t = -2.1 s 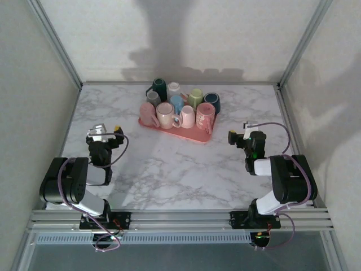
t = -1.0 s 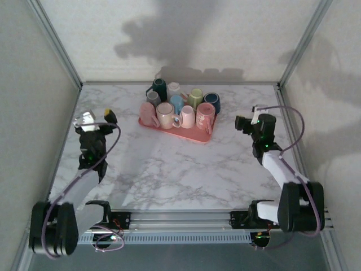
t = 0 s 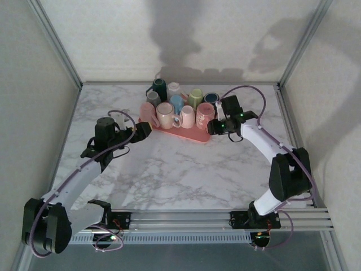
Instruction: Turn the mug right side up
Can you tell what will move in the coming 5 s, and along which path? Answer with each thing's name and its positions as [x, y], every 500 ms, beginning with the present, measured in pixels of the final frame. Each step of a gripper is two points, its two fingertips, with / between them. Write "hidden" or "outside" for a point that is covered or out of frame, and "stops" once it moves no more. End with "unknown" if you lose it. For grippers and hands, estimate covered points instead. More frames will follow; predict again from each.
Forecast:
pink ghost-pattern mug: [205, 117] [205, 117] [205, 117] [205, 114] [203, 109] [196, 102] [190, 97] [188, 98] [187, 97] [185, 102] [176, 117]
robot's left gripper: [138, 129]/[150, 125] [144, 131]/[155, 128] [143, 131]/[155, 128] [145, 132]/[155, 128] [153, 130]/[159, 124] [167, 129]/[168, 121] [176, 124]/[175, 117] [182, 121]/[179, 114] [185, 115]/[184, 112] [185, 115]/[184, 112] [172, 116]/[172, 115]
robot's right gripper: [211, 129]/[220, 128] [205, 125]/[213, 124] [206, 125]/[212, 124] [209, 126]/[211, 125] [209, 119]/[211, 119] [198, 113]/[200, 114] [193, 107]/[194, 108] [191, 108]/[192, 109] [190, 108]/[190, 109] [189, 106]/[193, 112] [197, 111]/[207, 116]

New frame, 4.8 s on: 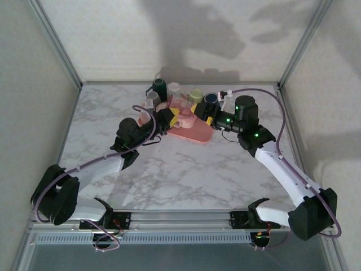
pink ghost-pattern mug: [181, 112] [169, 124] [155, 128] [135, 119] [110, 111] [102, 109] [101, 107] [100, 107] [102, 108] stops
robot's left gripper: [178, 113]/[178, 111] [167, 117]/[168, 116] [161, 121]/[162, 120] [144, 113]/[144, 113] [123, 107]/[123, 107] [117, 109]/[117, 109] [116, 106]/[116, 106] [114, 104]/[114, 104] [108, 106]/[116, 106] [106, 108]/[116, 107] [112, 106]/[122, 104]
robot's right gripper: [192, 109]/[199, 115] [198, 115]/[208, 119] [197, 119]/[207, 123] [198, 119]/[209, 122] [198, 120]/[209, 123] [198, 121]/[208, 124] [198, 120]/[208, 123] [199, 119]/[209, 122] [199, 119]/[209, 122] [199, 118]/[209, 121] [207, 122]/[219, 124]

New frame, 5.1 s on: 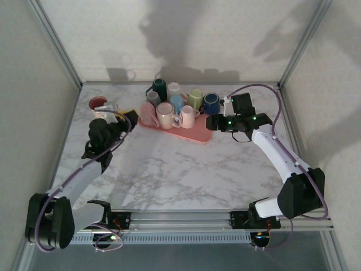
large pearly pink mug: [167, 116] [167, 116] [167, 116] [167, 116] [167, 116] [167, 115] [167, 115] [170, 117] [172, 111] [173, 100] [171, 92]
robot's left gripper: [124, 111]/[134, 110] [138, 130]/[146, 127] [134, 140]/[143, 136] [131, 141]/[139, 137] [130, 142]/[138, 137] [130, 141]/[138, 137] [129, 141]/[137, 137] [130, 140]/[137, 135] [134, 135]/[139, 130] [148, 129]/[148, 127] [158, 122]/[156, 120]
robot's right gripper: [208, 124]/[219, 125] [193, 129]/[202, 125] [175, 123]/[183, 118] [172, 121]/[180, 116] [170, 120]/[178, 114] [171, 121]/[177, 117] [172, 121]/[175, 119] [174, 124]/[177, 122] [176, 117]/[179, 116] [180, 110]/[183, 109] [177, 104]/[179, 103]

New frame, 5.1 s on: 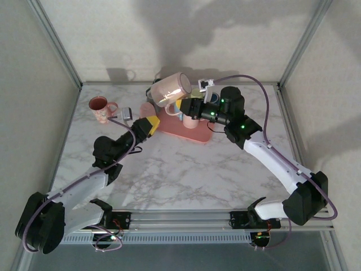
large pearly pink mug: [171, 91] [170, 92] [170, 90] [172, 91] [167, 90] [154, 95] [140, 104] [125, 113] [122, 113] stops
robot's left gripper: [159, 120]/[157, 118] [166, 114]/[164, 112] [173, 105]/[171, 103] [175, 105]/[175, 104] [173, 106]/[173, 105] [160, 106]/[162, 105] [145, 115]/[148, 114] [128, 122]/[131, 121] [122, 123]/[125, 122] stops
robot's right gripper: [177, 103]/[179, 103] [176, 104]/[177, 104] [176, 102]/[177, 103] [177, 103]/[178, 103] [180, 102]/[187, 104] [193, 111]/[204, 112] [191, 118]/[203, 117] [190, 120]/[202, 119] [188, 120]/[200, 120] [188, 122]/[200, 121] [188, 123]/[200, 123]

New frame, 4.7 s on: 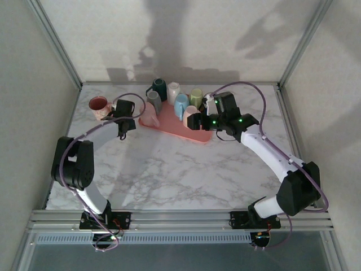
robot's left gripper: [122, 123]/[125, 122] [121, 122]/[126, 121] [115, 113]/[129, 110] [129, 117]/[141, 117] [137, 124]/[147, 125] [139, 125]/[149, 126] [139, 125]/[149, 126] [139, 126]/[149, 127] [140, 127]/[149, 128] [140, 126]/[149, 127] [143, 125]/[151, 125]
robot's right gripper: [188, 122]/[201, 122] [188, 123]/[200, 123] [193, 122]/[206, 120] [199, 127]/[208, 120] [205, 128]/[208, 119] [202, 121]/[203, 111] [200, 120]/[201, 111] [198, 123]/[199, 116] [197, 122]/[198, 117] [197, 122]/[198, 120] [200, 125]/[201, 123]

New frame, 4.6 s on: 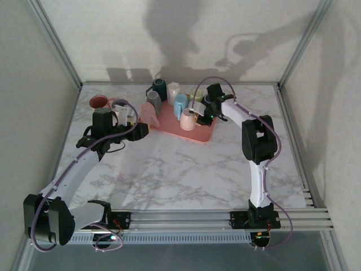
small pale pink mug: [188, 119] [190, 109] [191, 98] [192, 90] [192, 82] [188, 81] [185, 84] [185, 84] [186, 83] [186, 84] [184, 92]
robot's left gripper: [140, 126]/[149, 127] [145, 125]/[153, 125] [158, 123]/[163, 122] [168, 118]/[168, 115] [174, 113]/[174, 109] [180, 103]/[179, 100] [187, 101]/[186, 98] [187, 99]/[187, 99] [188, 100]/[188, 99] [183, 99]/[184, 99] [180, 106]/[181, 106]
robot's right gripper: [197, 122]/[198, 120] [200, 123]/[201, 122] [199, 110]/[200, 109] [196, 98]/[197, 98] [195, 92]/[196, 92] [191, 94]/[191, 94] [186, 96]/[187, 96] [189, 96]/[189, 96] [190, 97]/[191, 98] [196, 94]/[198, 94] [197, 101]/[202, 101]

